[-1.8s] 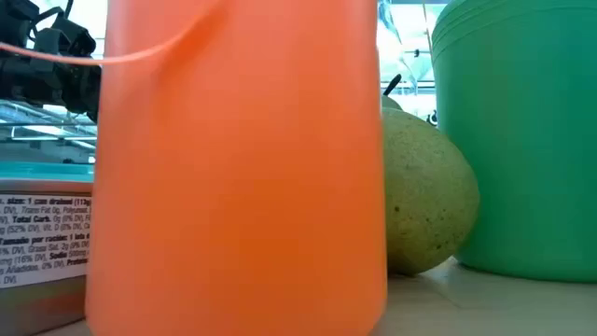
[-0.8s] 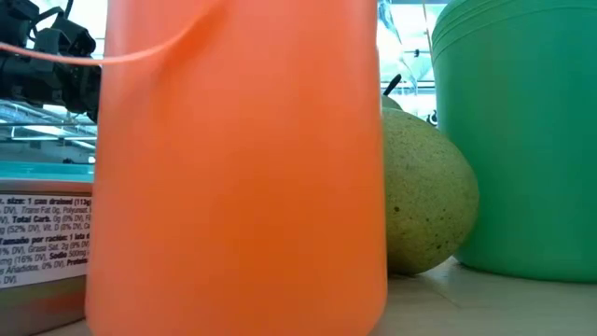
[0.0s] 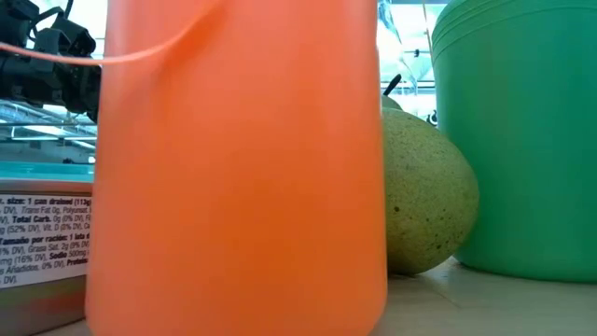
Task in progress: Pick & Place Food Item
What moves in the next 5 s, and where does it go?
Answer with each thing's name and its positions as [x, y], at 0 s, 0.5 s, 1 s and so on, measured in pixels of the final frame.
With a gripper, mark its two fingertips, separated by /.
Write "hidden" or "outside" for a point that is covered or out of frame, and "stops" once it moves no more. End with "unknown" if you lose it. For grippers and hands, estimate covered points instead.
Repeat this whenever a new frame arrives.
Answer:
right gripper: outside outside outside outside outside outside outside outside outside [401, 5]/[435, 26] [378, 23]/[419, 37]

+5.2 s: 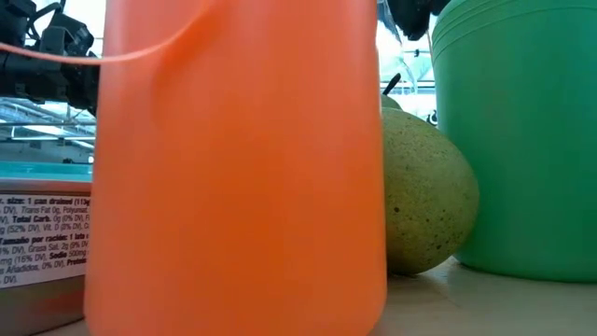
clear plastic bottle: [381, 73] [381, 73] [381, 73] [381, 73] [381, 73] [381, 72] [384, 51] [398, 24] [424, 32] [439, 64] [441, 90]
right gripper: [368, 30]/[413, 41] [359, 39]/[409, 49] [359, 49]/[409, 58] [359, 51]/[408, 61] [364, 53]/[406, 61] [372, 53]/[404, 61] [377, 34]/[406, 40] outside outside [415, 15]/[450, 25] [416, 54]/[453, 59]

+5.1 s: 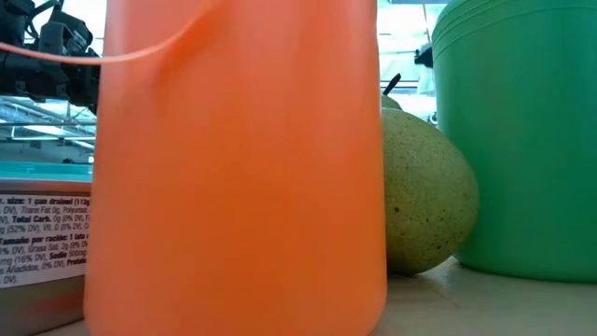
clear plastic bottle: [441, 95] [440, 107] [437, 112] stops
left gripper: [135, 115]/[163, 101] [135, 115]/[163, 101] [135, 115]/[163, 101] [135, 115]/[163, 101] [135, 115]/[163, 101] [135, 115]/[163, 101] [135, 116]/[163, 102] [135, 117]/[163, 103] [135, 117]/[163, 103] [134, 110]/[166, 97] [132, 94]/[173, 83]
right gripper: [416, 62]/[453, 65] [419, 76]/[454, 79] [419, 86]/[457, 88] [417, 89]/[465, 91] [417, 88]/[471, 90] outside outside outside outside outside outside

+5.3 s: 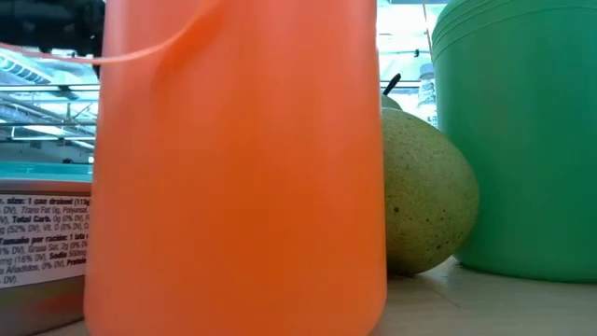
left gripper: [131, 84]/[177, 75] [122, 64]/[183, 57] [109, 70]/[180, 65] [119, 90]/[185, 85] [133, 99]/[187, 95] [140, 101]/[178, 99] [147, 103]/[168, 101] [143, 82]/[162, 80] [133, 58]/[152, 56] [95, 52]/[124, 47] [86, 63]/[117, 54]

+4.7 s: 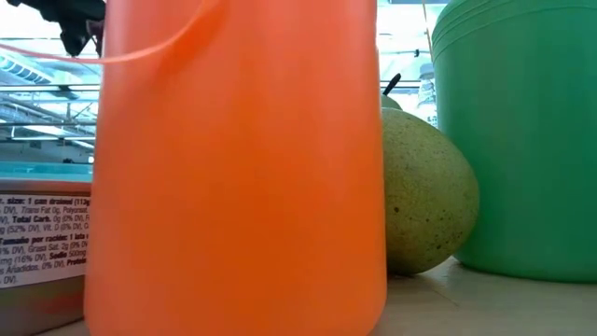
left gripper: [75, 56]/[110, 49] [93, 67]/[121, 58] [99, 73]/[134, 64] [104, 79]/[146, 69] [107, 82]/[154, 73] outside outside outside outside outside outside

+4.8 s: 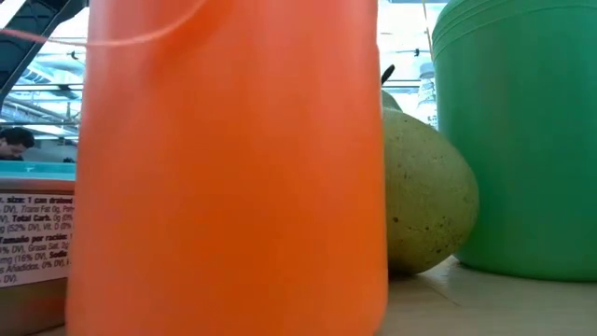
orange plastic pitcher: [229, 168] [236, 168] [240, 168] stops
left gripper: outside outside outside outside outside outside [135, 33]/[168, 21] [135, 85]/[167, 71] [135, 109]/[163, 95] [135, 113]/[163, 99] [135, 105]/[163, 91]

